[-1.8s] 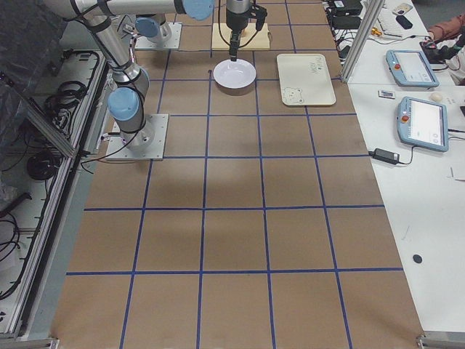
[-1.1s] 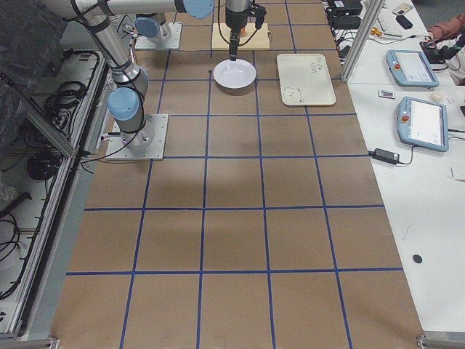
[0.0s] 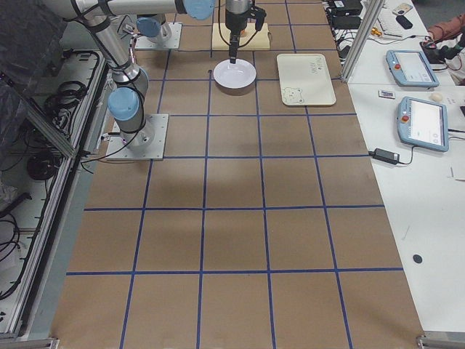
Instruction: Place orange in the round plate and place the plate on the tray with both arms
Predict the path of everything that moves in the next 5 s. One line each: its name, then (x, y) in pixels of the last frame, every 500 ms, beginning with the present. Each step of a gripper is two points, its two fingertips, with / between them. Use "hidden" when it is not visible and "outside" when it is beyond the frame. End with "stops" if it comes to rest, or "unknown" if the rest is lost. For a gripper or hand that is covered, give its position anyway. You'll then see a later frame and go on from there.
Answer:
orange: (239, 31) (239, 31) (239, 31) (239, 31) (239, 31) (242, 38) (248, 51) (243, 59) (235, 67) (230, 73) (230, 73)
left gripper: (232, 63)/(232, 59) (232, 64)/(232, 59) (232, 64)/(232, 60) (232, 64)/(232, 60) (232, 65)/(232, 60) (232, 65)/(233, 61) (233, 66)/(234, 62) (233, 67)/(234, 63) (233, 68)/(234, 63) (235, 70)/(235, 66) (239, 76)/(239, 71)
right gripper: outside outside (239, 31)/(239, 25) (239, 32)/(239, 26) (239, 34)/(239, 28) (242, 41)/(242, 35) (248, 54)/(248, 47) (246, 58)/(246, 50) (242, 60)/(242, 52) (239, 61)/(239, 54) outside

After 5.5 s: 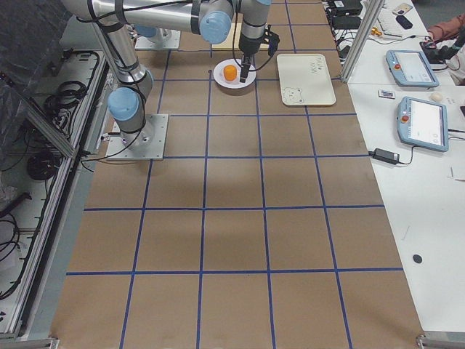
orange: (230, 73) hidden hidden hidden (230, 73) (230, 73) hidden hidden (232, 68) (243, 61) (257, 59)
white round plate: (235, 74) (235, 74) (235, 74) (235, 74) (235, 74) (235, 74) (235, 74) (235, 73) (235, 72) (239, 69) (254, 65)
left gripper: (243, 81)/(243, 76) (247, 87)/(247, 81) (250, 93)/(251, 86) (253, 98)/(253, 91) (248, 100)/(248, 93) (244, 97)/(244, 89) (242, 91)/(242, 87) (242, 89)/(242, 85) (242, 87)/(242, 84) (244, 85)/(244, 81) (259, 81)/(259, 78)

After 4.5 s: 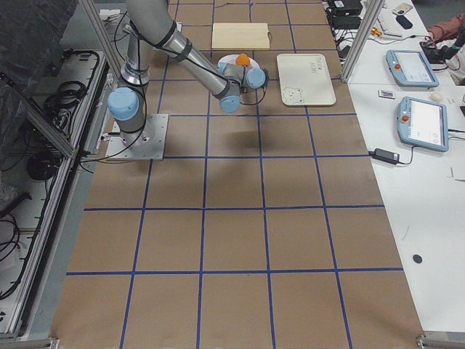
orange: (243, 61) (256, 59) (270, 56) (284, 54) (298, 62) hidden hidden hidden (302, 68) stops
white round plate: (238, 69) (254, 66) (270, 62) (286, 58) (300, 68) (303, 71) stops
left gripper: (244, 85)/(244, 81) (258, 81)/(258, 78) (273, 78)/(273, 74) (287, 74)/(287, 70) (303, 82)/(303, 79) (305, 86)/(306, 81) (304, 87)/(305, 82) (297, 87)/(299, 80) (273, 79)/(275, 73) (261, 74)/(262, 69) (250, 70)/(251, 65)

